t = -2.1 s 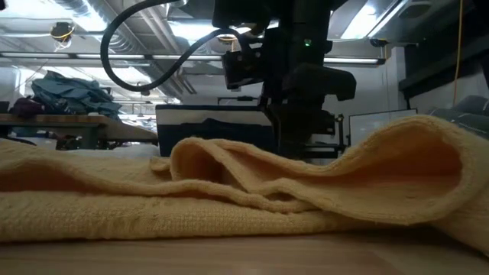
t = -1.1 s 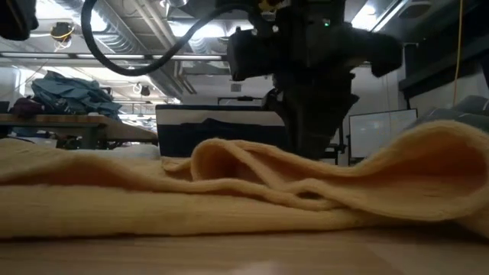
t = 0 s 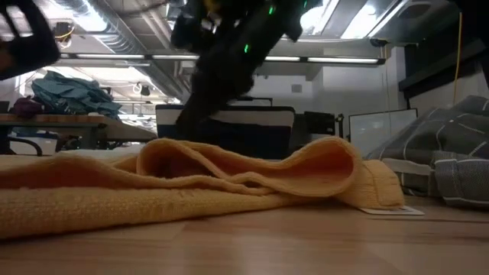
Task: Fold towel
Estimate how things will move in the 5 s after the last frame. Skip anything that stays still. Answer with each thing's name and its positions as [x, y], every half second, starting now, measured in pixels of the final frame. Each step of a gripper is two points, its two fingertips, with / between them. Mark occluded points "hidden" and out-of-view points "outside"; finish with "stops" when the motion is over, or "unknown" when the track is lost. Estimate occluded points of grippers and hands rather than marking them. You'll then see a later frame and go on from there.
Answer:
robot's left gripper: [54, 8]/outside [154, 103]/[154, 103] [158, 134]/[158, 134] [161, 120]/[162, 120] [164, 158]/[164, 157] [185, 137]/[196, 114] [179, 128]/[181, 117] [150, 120]/[150, 113] [132, 116]/[131, 112] [154, 143]/[154, 142] [161, 139]/[162, 140]
robot's right gripper: [175, 126]/[175, 125] [251, 92]/[249, 95] [289, 116]/[284, 118] [278, 111]/[273, 114] [270, 108]/[266, 110] [271, 108]/[267, 111] [273, 109]/[268, 111] [321, 98]/[314, 101] [420, 58]/[409, 63] [419, 48]/[411, 59] [412, 34]/[403, 46]

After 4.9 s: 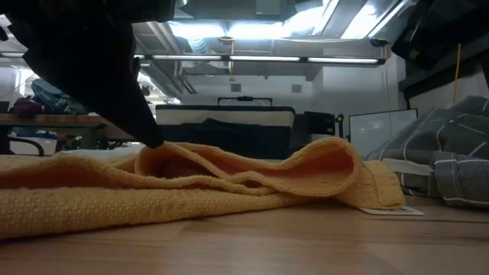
yellow towel: [193, 186] [193, 187] [193, 187] [193, 187] [193, 187] [193, 186] [193, 186] [193, 186] [193, 185] [194, 184] [184, 174]
robot's left gripper: [162, 139]/[162, 139] [132, 157]/[130, 154] [137, 160]/[138, 154] [127, 166]/[135, 160] [165, 155]/[179, 151] [122, 168]/[124, 169] [97, 179]/[97, 180] [122, 171]/[130, 168] [150, 167]/[166, 164] [150, 166]/[153, 166] [154, 154]/[154, 153]

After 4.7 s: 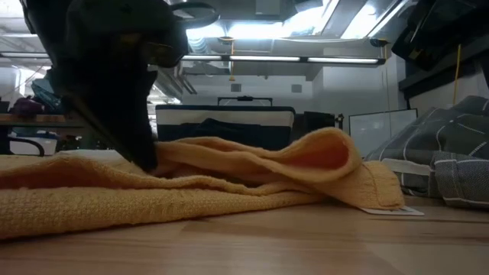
yellow towel: [194, 183] [178, 167] [153, 163] [129, 161] [110, 155] [104, 149] [101, 148] [97, 147] [93, 145] stops
robot's left gripper: [154, 164]/[154, 163] [146, 134]/[146, 134] [121, 107]/[121, 107] [87, 112]/[87, 112] [40, 100]/[40, 100] [45, 79]/[45, 79] [36, 79]/[36, 79] [10, 72]/[10, 72] stops
robot's right gripper: [413, 34]/[405, 46] [414, 34]/[405, 46] [414, 34]/[405, 46] [414, 34]/[405, 46] [414, 34]/[405, 46] [393, 26]/[387, 39] [308, 90]/[310, 102] [242, 136]/[248, 147] [224, 158]/[231, 167] [222, 168]/[230, 177] [198, 157]/[203, 165]

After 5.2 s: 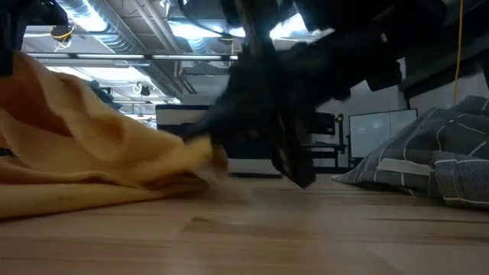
yellow towel: [90, 145] [88, 145] [87, 152] [91, 174] [91, 176] [97, 178] [111, 178] [155, 195] [164, 200] [201, 204] [210, 205]
robot's left gripper: [8, 72]/[8, 72] outside outside outside outside outside outside outside [56, 174]/[59, 173] outside outside
robot's right gripper: [186, 136]/[187, 139] [155, 71]/[156, 73] [110, 75]/[112, 81] outside/[63, 35] [106, 108]/[133, 142] [168, 174]/[189, 187] [221, 199]/[235, 204] [300, 178]/[304, 175] [298, 172]/[302, 171] [281, 166]/[285, 165] [266, 84]/[267, 95]

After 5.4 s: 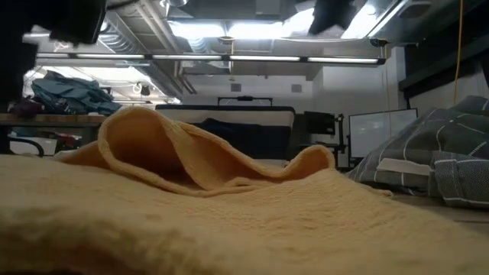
yellow towel: [210, 205] [210, 205] [210, 205] [210, 205] [210, 205] [210, 205] [209, 205] [207, 205] [205, 205] [192, 194] [180, 187]
robot's left gripper: [13, 97]/[15, 75] [47, 107]/[53, 99] [83, 121]/[91, 116] [92, 154]/[103, 148] [94, 157]/[104, 152] [108, 154]/[118, 148] [111, 152]/[122, 146] [113, 151]/[117, 148] [116, 149]/[116, 149] [126, 144]/[126, 144] [126, 114]/[126, 114]
robot's right gripper: [311, 22]/[308, 36] [344, 20]/[337, 39] [340, 100]/[347, 120] [324, 116]/[333, 135] [330, 154]/[343, 169] [314, 154]/[327, 170] [300, 167]/[313, 181] [287, 168]/[294, 178] [282, 167]/[282, 168] [259, 149]/[259, 149] [250, 129]/[250, 129]

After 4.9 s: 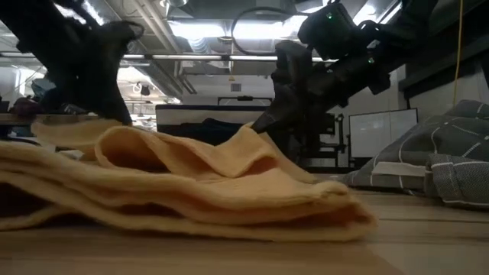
yellow towel: [180, 183] [178, 188] [174, 172] [180, 180] [180, 183] [189, 176] [207, 155] [226, 134] [236, 133] [244, 137] [244, 137]
robot's left gripper: [128, 121]/[128, 121] [122, 103]/[122, 103] [123, 104]/[123, 104] [110, 130]/[113, 127] [115, 154]/[118, 153] [127, 124]/[127, 124] [84, 76]/[84, 76] [62, 62]/[62, 62] outside outside outside
robot's right gripper: [249, 131]/[249, 131] [248, 88]/[248, 88] [267, 114]/[267, 115] [277, 126]/[277, 127] [277, 127]/[277, 128] [277, 114]/[277, 114] [314, 80]/[313, 80] [341, 60]/[341, 60] outside outside outside

